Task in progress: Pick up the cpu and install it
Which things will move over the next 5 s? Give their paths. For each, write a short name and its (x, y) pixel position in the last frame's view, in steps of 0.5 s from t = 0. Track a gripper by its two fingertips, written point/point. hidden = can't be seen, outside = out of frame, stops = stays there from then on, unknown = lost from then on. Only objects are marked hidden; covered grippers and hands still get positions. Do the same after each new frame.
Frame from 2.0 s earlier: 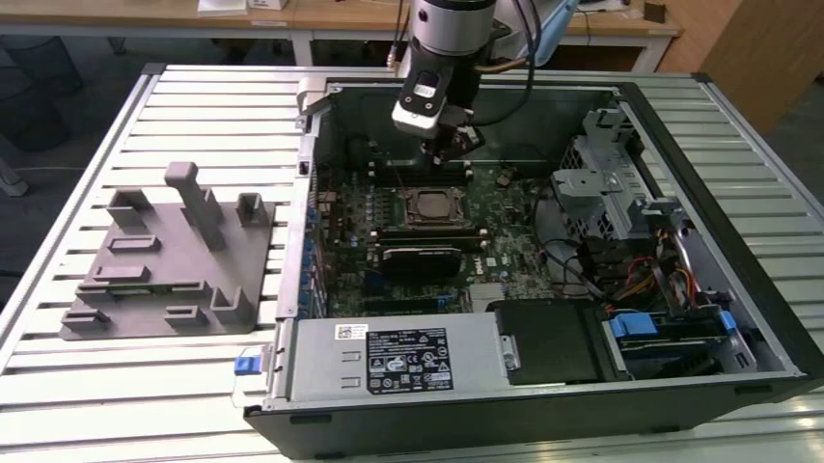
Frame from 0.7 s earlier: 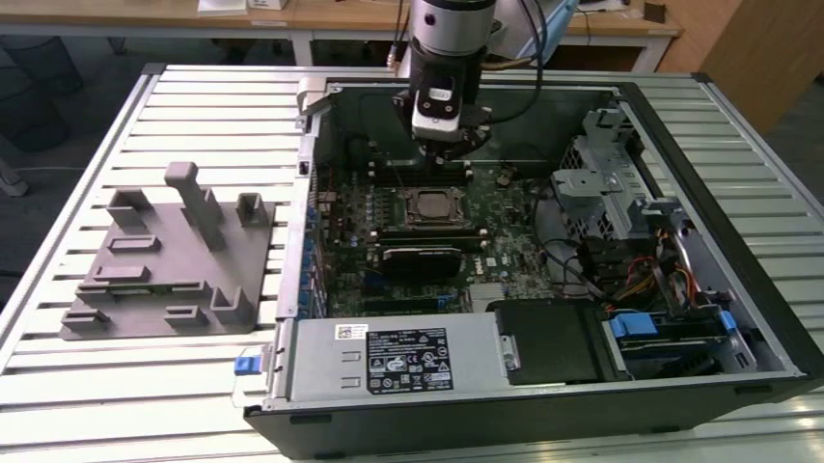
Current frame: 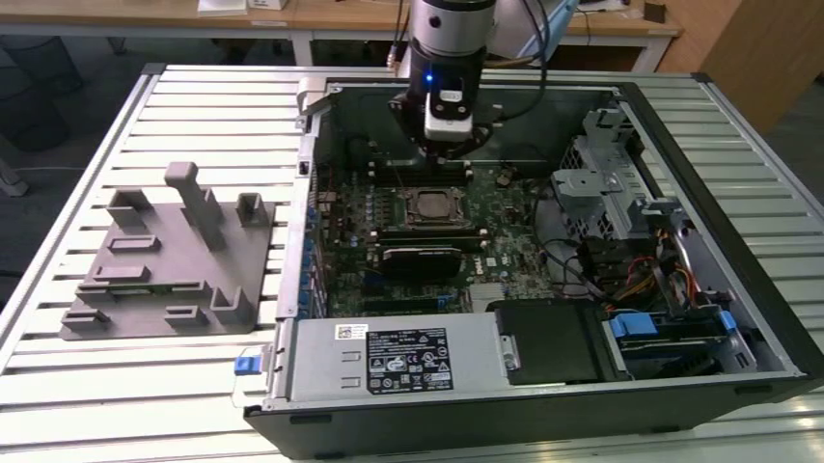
gripper: (431, 178)/(431, 178) (431, 178)/(431, 178) (431, 179)/(431, 179) (431, 179)/(431, 179) (431, 180)/(431, 180) (431, 181)/(431, 181) (430, 182)/(430, 181) (422, 182)/(422, 182) (413, 182)/(413, 182) (408, 182)/(408, 182) (402, 182)/(402, 182)

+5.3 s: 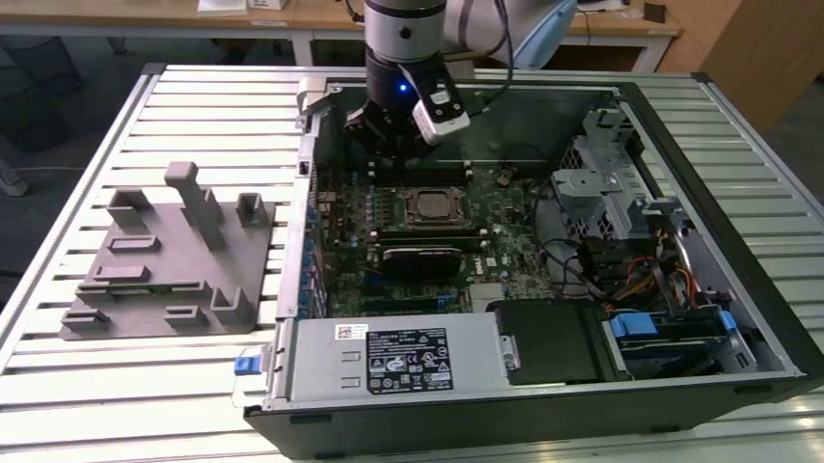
metal CPU socket lever: (399, 179) (399, 179) (399, 179) (399, 179) (399, 179) (400, 178) (402, 178) (403, 177) (405, 176) (417, 178) (423, 179)
gripper: (398, 182)/(397, 182) (391, 183)/(390, 183) (386, 180)/(386, 180) (384, 175)/(383, 175) (382, 172)/(381, 172) (380, 169)/(380, 169) (381, 168)/(381, 168) (386, 168)/(386, 168) (395, 168)/(395, 168) stops

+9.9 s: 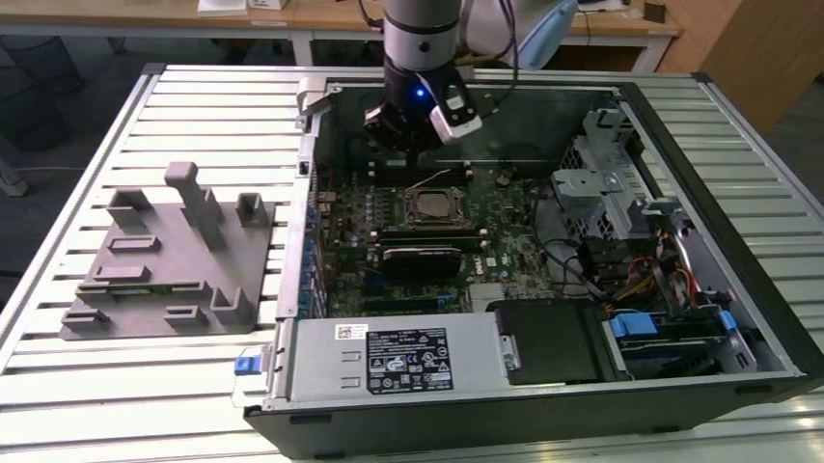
gripper: (410, 171)/(410, 171) (415, 174)/(415, 174) (416, 176)/(415, 176) (416, 177)/(416, 177) (417, 177)/(417, 177) (420, 178)/(420, 178) (425, 179)/(424, 179) (428, 179)/(428, 179) (432, 179)/(432, 179) (436, 181)/(436, 181) (439, 183)/(438, 183)

